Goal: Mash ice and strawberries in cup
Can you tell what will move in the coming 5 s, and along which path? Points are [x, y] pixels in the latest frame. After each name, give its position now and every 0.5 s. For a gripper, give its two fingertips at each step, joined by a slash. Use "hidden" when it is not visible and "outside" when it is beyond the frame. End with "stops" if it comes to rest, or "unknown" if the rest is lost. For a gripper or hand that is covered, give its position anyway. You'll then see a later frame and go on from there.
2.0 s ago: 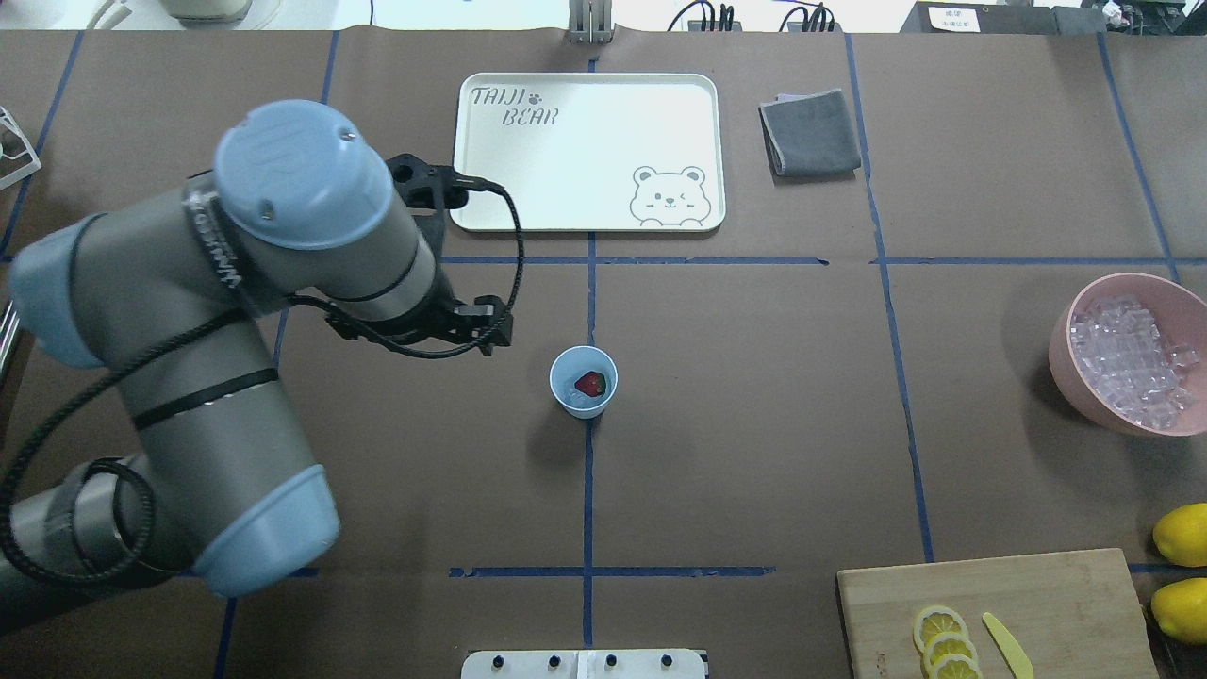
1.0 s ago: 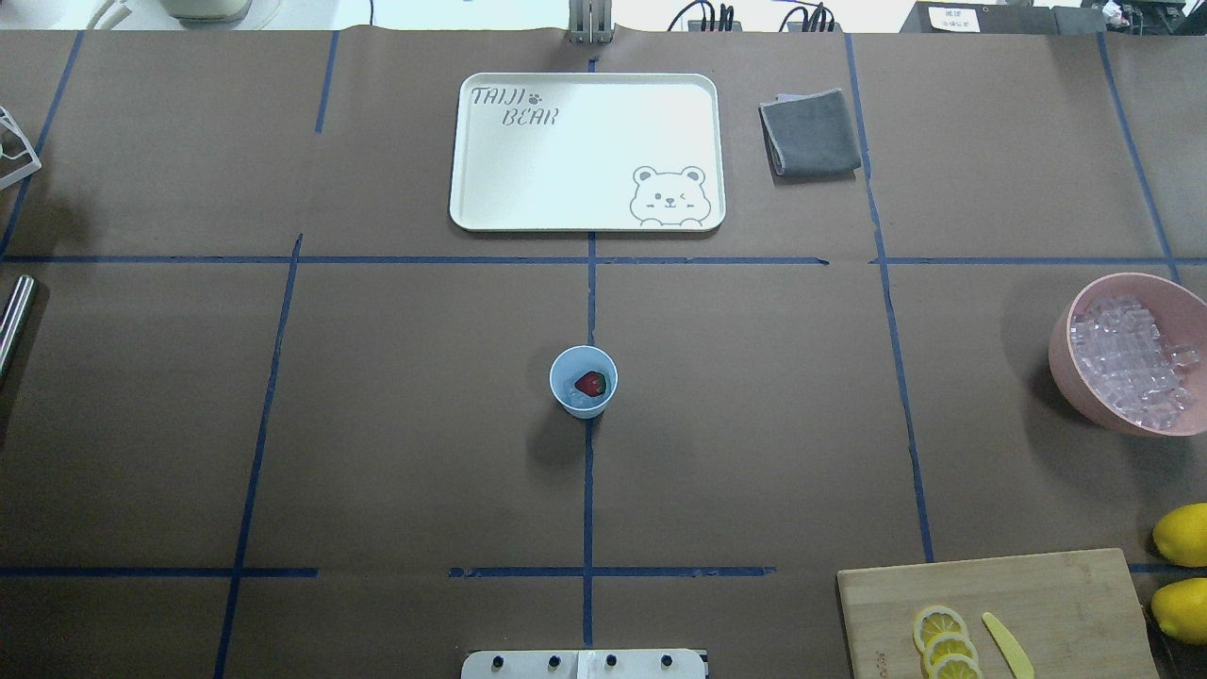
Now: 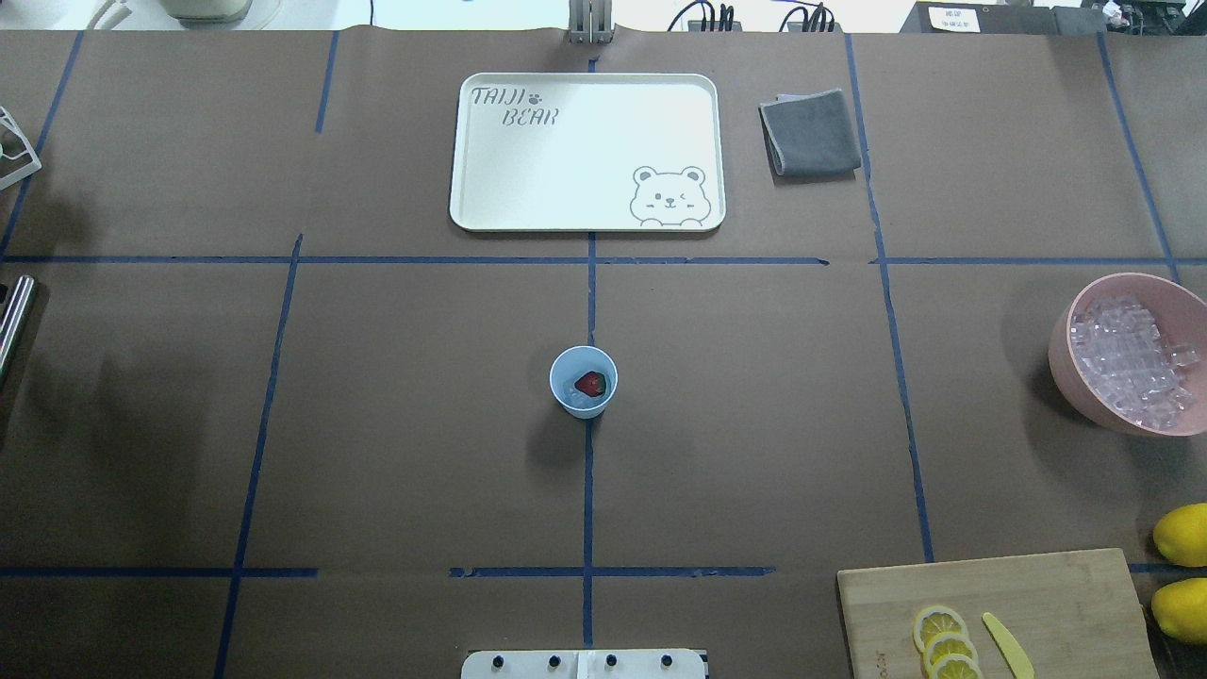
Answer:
steel muddler with black tip: [6, 355] [6, 355] [8, 354] [13, 351] [25, 340] [66, 284] [195, 218] [350, 211] [495, 250] [539, 282] [569, 312]
robot's left gripper: outside/[3, 295] outside/[36, 321] outside/[45, 333] [15, 326]/[42, 329] [29, 315]/[48, 318] [72, 262]/[90, 267] [202, 165]/[217, 174] [392, 187]/[404, 202] [517, 224]/[525, 245] [585, 216]/[595, 241] [595, 281]/[605, 307]

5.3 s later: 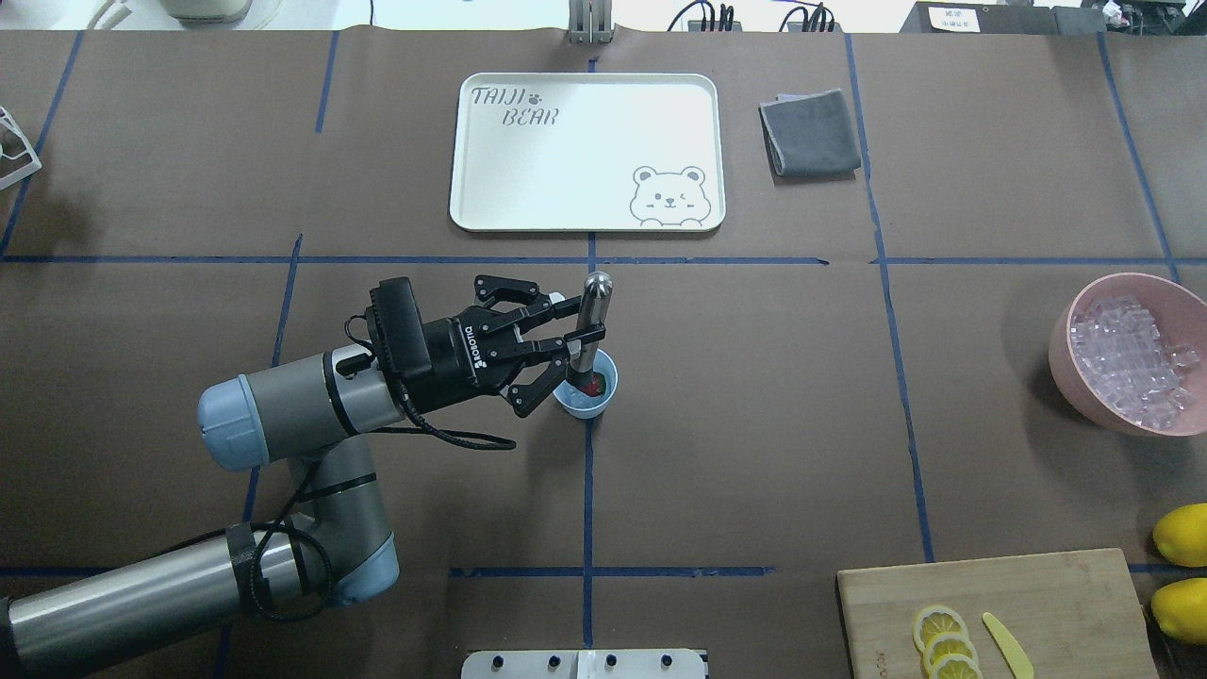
steel muddler with black tip: [588, 332] [596, 341] [603, 350] [606, 334] [604, 290] [602, 247] [458, 232] [309, 217] [183, 206] hidden hidden
robot's left gripper: [598, 302]/[608, 327] [606, 322]/[616, 346] [612, 340]/[622, 364] [614, 314]/[625, 338] [617, 229]/[631, 255] [610, 224]/[625, 249] [525, 223]/[540, 246] [375, 204]/[390, 225] [181, 166]/[201, 185] outside outside

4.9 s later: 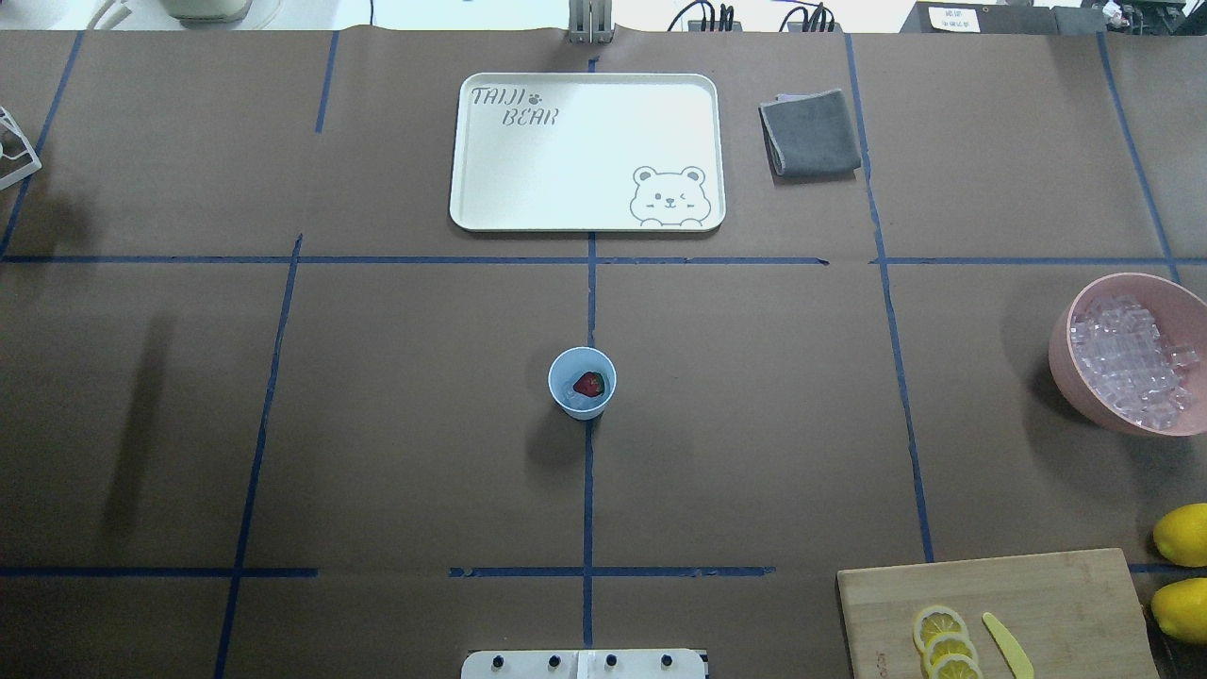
robot's left gripper: outside outside outside/[12, 323] outside/[34, 334] outside/[47, 321] outside outside outside outside outside outside

